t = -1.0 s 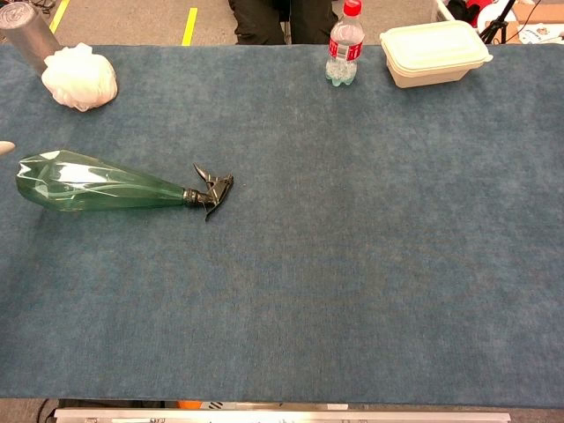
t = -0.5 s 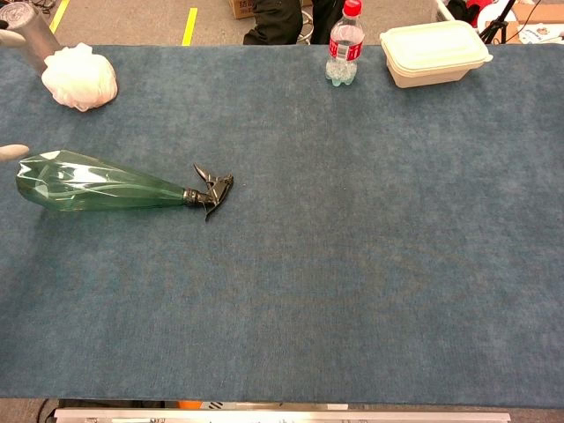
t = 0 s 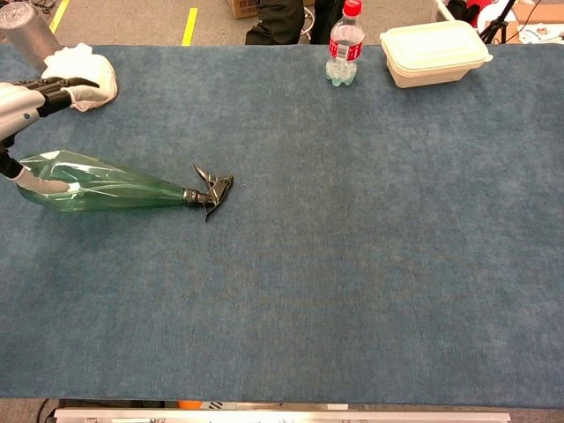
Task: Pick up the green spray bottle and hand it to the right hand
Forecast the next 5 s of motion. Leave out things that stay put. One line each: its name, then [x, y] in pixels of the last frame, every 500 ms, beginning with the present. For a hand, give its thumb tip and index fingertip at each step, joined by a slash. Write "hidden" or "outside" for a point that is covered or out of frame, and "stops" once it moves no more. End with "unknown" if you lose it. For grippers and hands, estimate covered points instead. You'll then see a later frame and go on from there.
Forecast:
green spray bottle: [111, 186] [111, 186] [112, 187] [123, 177] [154, 152] [187, 121] [215, 109] [233, 107] [246, 109] [259, 109] [268, 113]
left robot hand: [67, 187]/[105, 95] [83, 207]/[123, 133] [87, 211]/[122, 144] [96, 208]/[122, 154] [128, 197]/[150, 139] [165, 186]/[189, 123] [198, 181]/[218, 117] [221, 179]/[235, 117] [235, 181]/[247, 121] [248, 182]/[259, 124] [258, 185]/[268, 127]
right robot hand: outside outside outside outside outside [470, 126]/[493, 0] [418, 119]/[438, 0] [353, 100]/[373, 0] [304, 82]/[328, 0] [271, 64]/[302, 0] [259, 39]/[288, 0]

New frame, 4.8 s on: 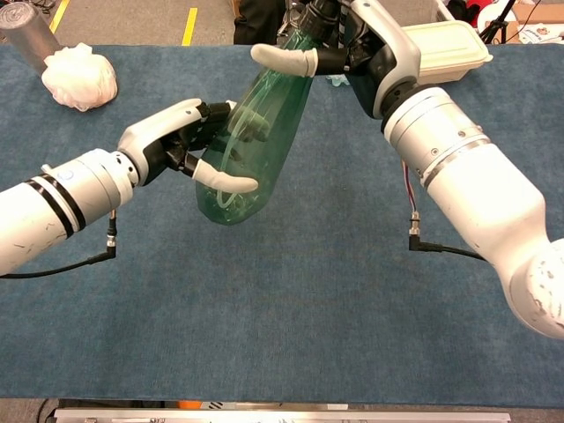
green spray bottle: [269, 112] [268, 115] [265, 113] [262, 111] [261, 109] [264, 106] [265, 105] [265, 102] [266, 94] [292, 92] [327, 90]
left robot hand: [256, 185]/[266, 125] [261, 186]/[271, 129] [262, 187]/[271, 129] [262, 185]/[272, 128] [263, 184]/[273, 127] [262, 186]/[272, 121] [261, 185]/[269, 111] [259, 182]/[264, 102] [256, 174]/[259, 98] [256, 154]/[259, 99] [243, 156]/[248, 98]
right robot hand: [253, 52]/[291, 0] [267, 19]/[284, 0] [249, 25]/[276, 0] [245, 19]/[270, 0] [249, 13]/[270, 0] [254, 9]/[275, 0] [256, 7]/[277, 0] [258, 4]/[280, 0] [264, 1]/[286, 0] [286, 0]/[293, 0] [320, 0]/[314, 0]

